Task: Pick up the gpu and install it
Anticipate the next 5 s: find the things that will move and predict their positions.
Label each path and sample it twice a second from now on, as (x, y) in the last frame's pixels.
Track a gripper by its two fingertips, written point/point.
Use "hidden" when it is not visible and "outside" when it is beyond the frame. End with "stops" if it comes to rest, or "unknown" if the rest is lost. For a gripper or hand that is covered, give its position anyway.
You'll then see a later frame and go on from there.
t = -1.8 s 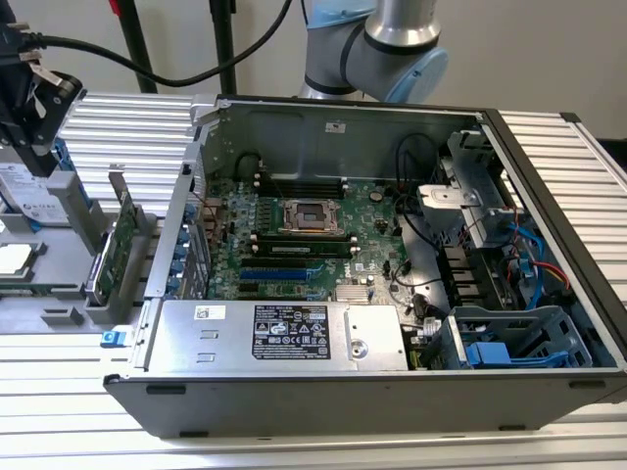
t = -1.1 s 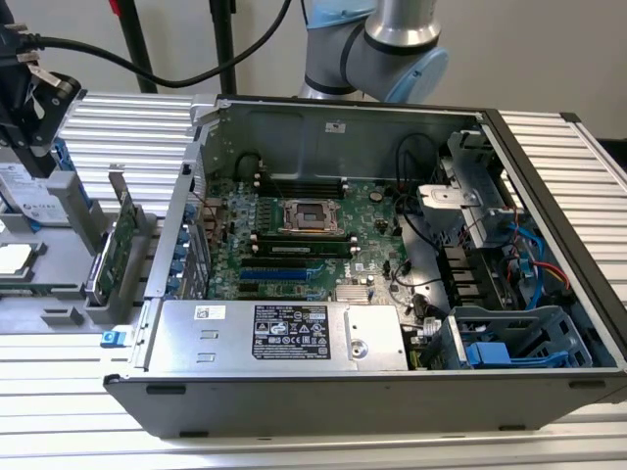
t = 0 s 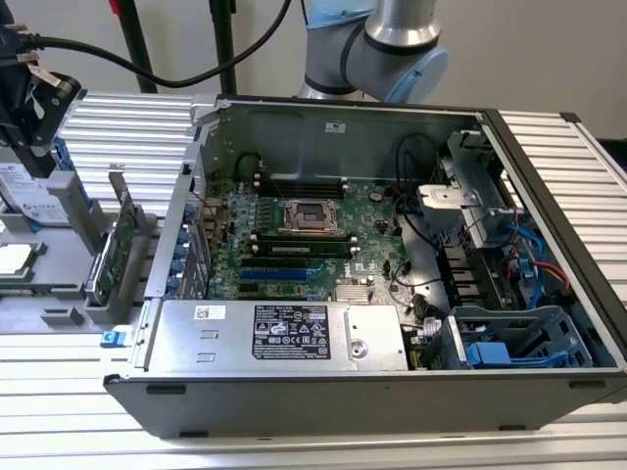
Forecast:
gripper: (84, 161)/outside (84, 161)/outside (84, 161)/outside (85, 164)/outside (85, 164)/outside (86, 165)/outside (86, 168)/outside (88, 170)/outside (89, 173)/outside (90, 176)/outside (91, 178)/outside

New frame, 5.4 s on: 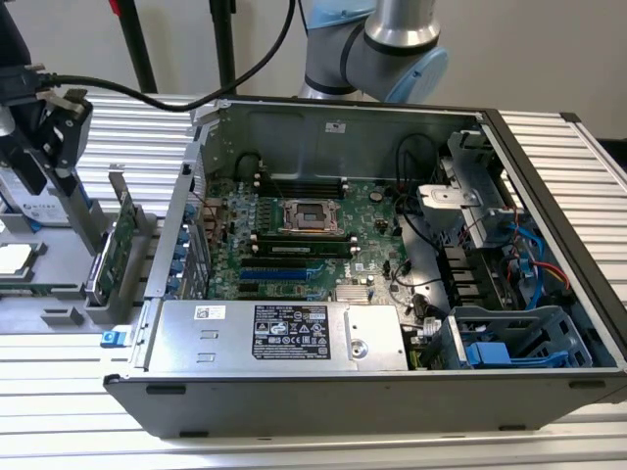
gripper: (92, 180)/(1, 174) (93, 183)/(3, 177) (94, 186)/(4, 180) (95, 188)/(6, 183) (96, 191)/(7, 185) (97, 193)/(9, 187) (98, 196)/(11, 190) (99, 198)/(12, 193) (100, 201)/(14, 195) (101, 203)/(15, 197) (102, 205)/(16, 199)

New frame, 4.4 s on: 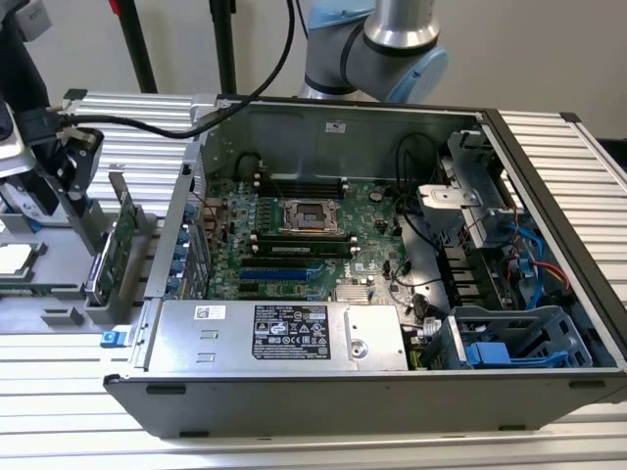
gripper: (101, 202)/(15, 197) (102, 204)/(16, 199) (103, 206)/(17, 200) (103, 206)/(17, 201) (103, 207)/(18, 202) (104, 209)/(19, 203) (104, 210)/(20, 205) (105, 212)/(21, 207) (106, 214)/(22, 209) (107, 216)/(24, 211) (108, 218)/(25, 213)

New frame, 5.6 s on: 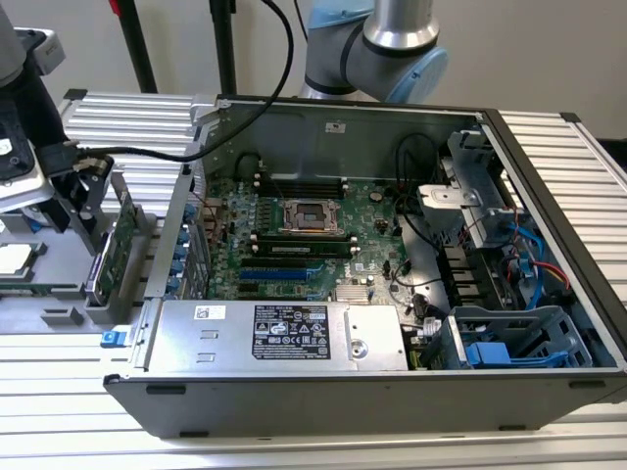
gripper: (109, 221)/(27, 216) (110, 223)/(29, 218) (111, 224)/(29, 219) (111, 224)/(29, 219) (111, 225)/(30, 220) (112, 227)/(31, 222) (112, 228)/(32, 223) (113, 229)/(33, 224) stops

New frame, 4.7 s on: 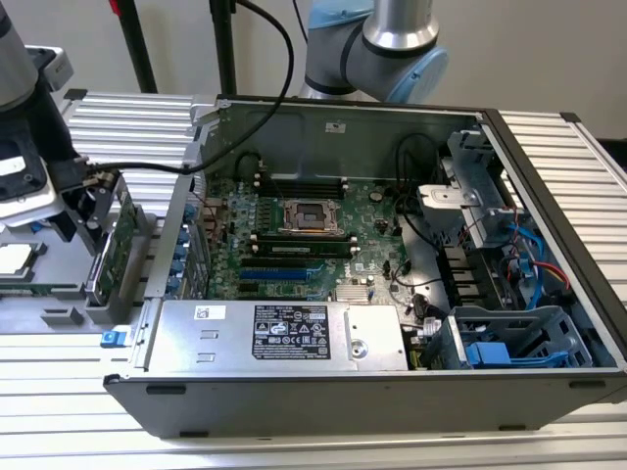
gripper: (115, 231)/(35, 226) (116, 232)/(36, 227) (117, 233)/(38, 229) (117, 235)/(39, 230) (118, 237)/(40, 232) (119, 238)/(41, 233) (119, 239)/(41, 234) (120, 240)/(42, 236) stops

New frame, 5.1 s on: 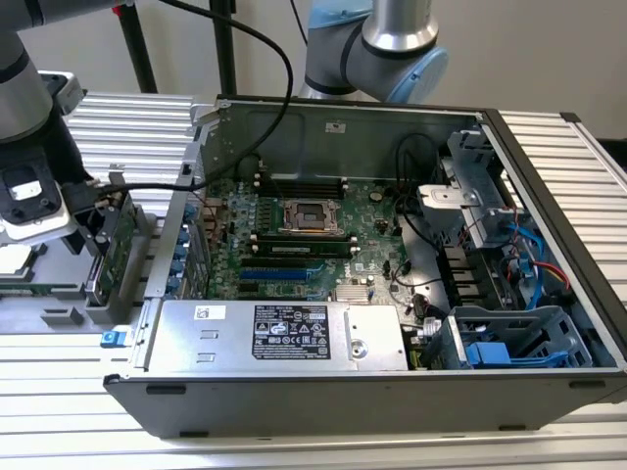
gripper: (121, 245)/(45, 240) (122, 246)/(46, 242) (123, 248)/(48, 244) (124, 249)/(49, 245) (126, 250)/(51, 245) (127, 251)/(53, 247) (128, 253)/(54, 248) (129, 255)/(55, 250) (130, 256)/(57, 252) stops

